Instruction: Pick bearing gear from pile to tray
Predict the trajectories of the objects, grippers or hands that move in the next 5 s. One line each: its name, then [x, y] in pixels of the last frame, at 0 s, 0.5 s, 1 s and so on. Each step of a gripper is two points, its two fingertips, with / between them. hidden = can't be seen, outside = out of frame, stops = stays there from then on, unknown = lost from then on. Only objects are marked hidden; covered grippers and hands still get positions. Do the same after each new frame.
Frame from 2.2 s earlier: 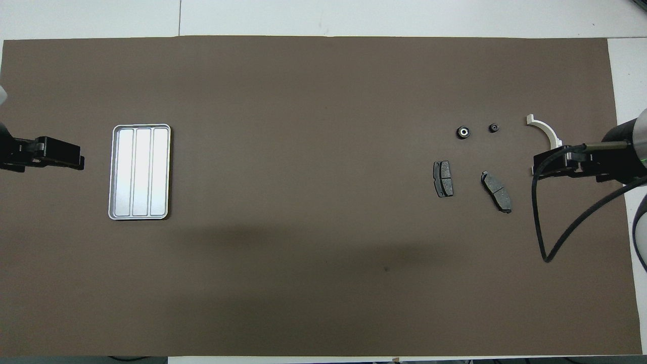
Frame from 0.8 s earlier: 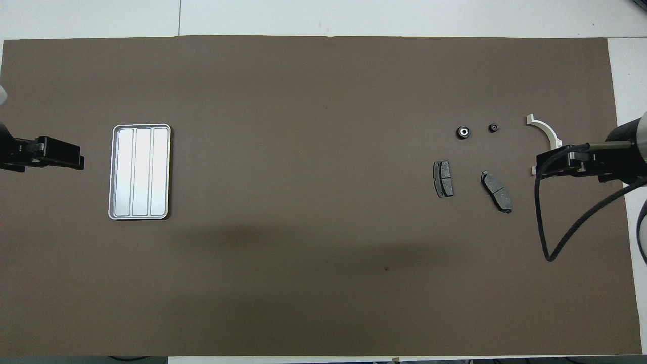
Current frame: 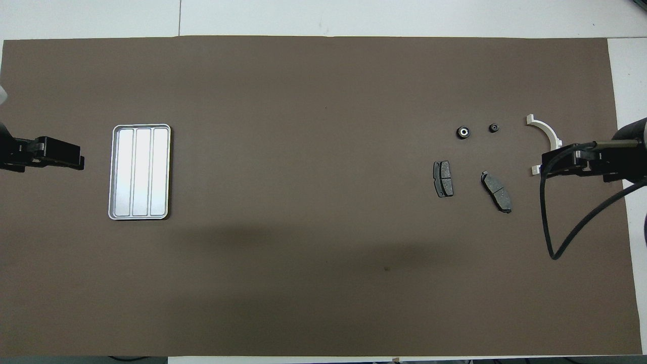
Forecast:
robot's right gripper: [603, 175]/[545, 172] [603, 175]/[545, 172] [604, 175]/[545, 172] [604, 175]/[545, 172] [604, 175]/[545, 172] [604, 175]/[545, 172] [604, 175]/[545, 172] [597, 169]/[540, 166] [564, 160]/[514, 157] [511, 145]/[472, 136] [489, 145]/[455, 132]

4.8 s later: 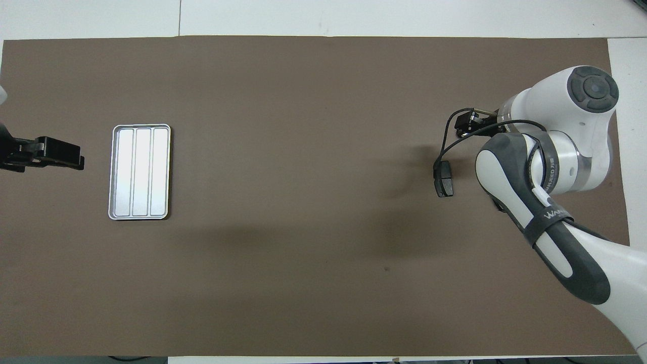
robot's right gripper: [495, 144]/[460, 132] [484, 143]/[450, 132] [479, 139]/[447, 128] [479, 138]/[449, 127] [475, 138]/[449, 128] [467, 134]/[455, 129] [471, 138]/[458, 133] [486, 137]/[472, 132] [468, 146]/[452, 141] [384, 180]/[371, 171] [325, 211]/[314, 200]

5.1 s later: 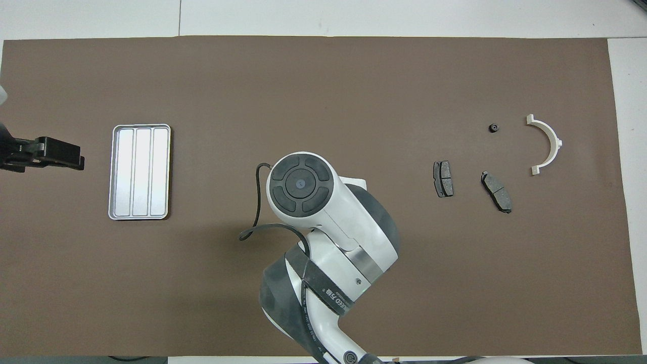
robot's left gripper: [77, 163]/[21, 165] [76, 162]/[20, 165] [79, 163]/[23, 166] [81, 166]/[26, 166] [66, 184]/[25, 153] [41, 191]/[7, 154] [109, 164]/[56, 157] [183, 171]/[132, 177] [238, 185]/[193, 194] [282, 188]/[241, 197] [300, 187]/[263, 195]
robot's right gripper: [319, 215]/[308, 204] [312, 223]/[302, 213] [307, 222]/[298, 213] [307, 222]/[298, 213] [316, 225]/[296, 203] [348, 195]/[320, 167] [416, 165]/[376, 147] [498, 134]/[455, 127] [534, 130]/[493, 124] [520, 134]/[484, 125] [511, 132]/[478, 120]

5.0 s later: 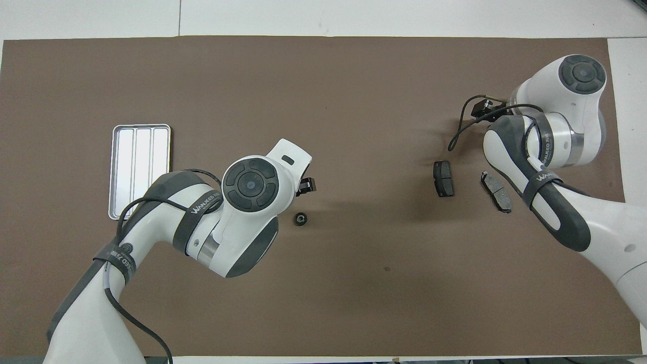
larger black bearing gear: [301, 218] [301, 218] hidden hidden hidden hidden hidden hidden hidden [198, 163] [144, 174]
robot's left gripper: [300, 187]/[263, 195] [310, 202]/[274, 208] [316, 208]/[280, 215] [315, 213]/[280, 219] [321, 216]/[286, 222] [320, 218]/[286, 223] [314, 219]/[291, 222] [309, 219]/[296, 221] [260, 181]/[247, 183] [195, 165]/[181, 167] [147, 175]/[133, 176]
robot's right gripper: [511, 132]/[478, 120] [508, 134]/[478, 123] [501, 131]/[481, 124] [495, 128]/[487, 125] [495, 129]/[487, 126] [501, 132]/[491, 129] [521, 133]/[510, 130] [530, 139]/[518, 137] [520, 147]/[508, 144] [463, 162]/[451, 159] [391, 191]/[380, 185]

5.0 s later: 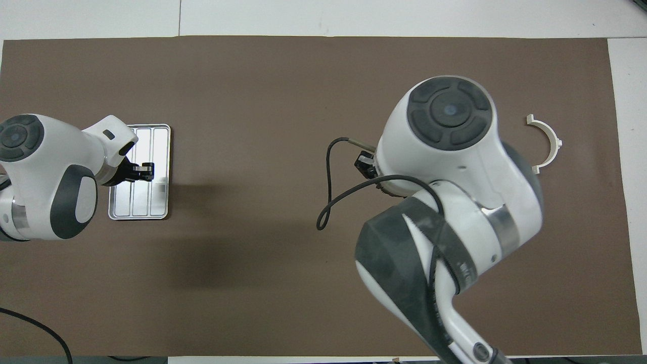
larger black bearing gear: [145, 174] [130, 180] [137, 187] [142, 188] [144, 188] [144, 188] [144, 188] [144, 188] [144, 188] hidden [144, 188]
robot's left gripper: [148, 175]/[134, 176] [132, 182]/[118, 182] [138, 190]/[125, 190] [145, 191]/[132, 191] [148, 191]/[135, 191] [148, 191]/[135, 191] [152, 185]/[123, 184] [153, 154]/[113, 156] [213, 141]/[173, 150] [272, 166]/[233, 177] [315, 194]/[278, 204]
robot's right gripper: [393, 190]/[382, 184] [336, 219]/[327, 213] [329, 228]/[321, 222] [326, 231]/[318, 226] [324, 230]/[316, 225] [328, 229]/[311, 217] [343, 201]/[314, 177] [380, 167]/[344, 150] [435, 136]/[392, 131] [472, 118]/[428, 127] [518, 120]/[470, 131]

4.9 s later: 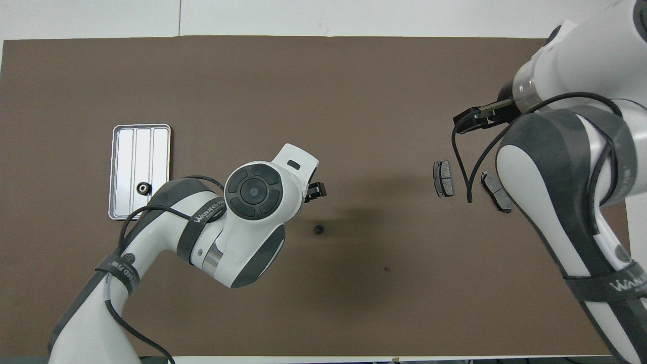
smaller black bearing gear: [319, 230] [319, 230] hidden hidden hidden hidden hidden hidden [164, 151] [151, 155] [144, 157]
robot's left gripper: [311, 192]/[273, 203] [324, 206]/[290, 214] [332, 223]/[297, 229] [333, 223]/[299, 229] [339, 227]/[305, 232] [332, 225]/[305, 230] [318, 223]/[310, 225] [270, 182]/[260, 184] [153, 153]/[143, 154] [137, 156]/[128, 156] [145, 158]/[136, 157]
robot's right gripper: [510, 118]/[463, 129] [546, 135]/[494, 145] [578, 158]/[521, 165] [583, 162]/[525, 168] [582, 164]/[525, 167] [588, 164]/[531, 166] [592, 164]/[535, 165] [594, 163]/[538, 165] [594, 154]/[538, 155] stops

